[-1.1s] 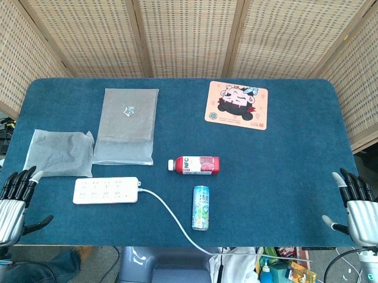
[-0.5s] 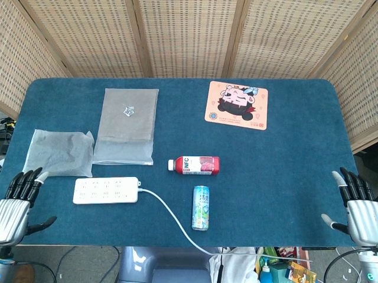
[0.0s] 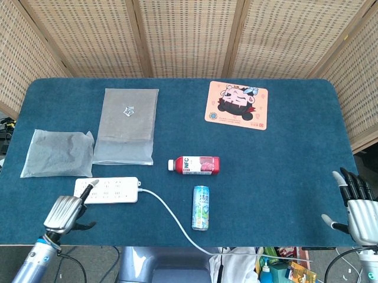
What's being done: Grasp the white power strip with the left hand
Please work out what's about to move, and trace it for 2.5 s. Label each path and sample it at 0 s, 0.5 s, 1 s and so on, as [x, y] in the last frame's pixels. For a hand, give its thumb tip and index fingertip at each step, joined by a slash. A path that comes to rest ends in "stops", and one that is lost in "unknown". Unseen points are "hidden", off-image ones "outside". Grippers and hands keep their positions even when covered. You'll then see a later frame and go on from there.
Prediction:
left robot hand: [95, 223]/[97, 181] [109, 203]/[120, 189] [114, 199]/[124, 187] [116, 199]/[126, 188] [115, 198]/[126, 186] [92, 193]/[91, 162]

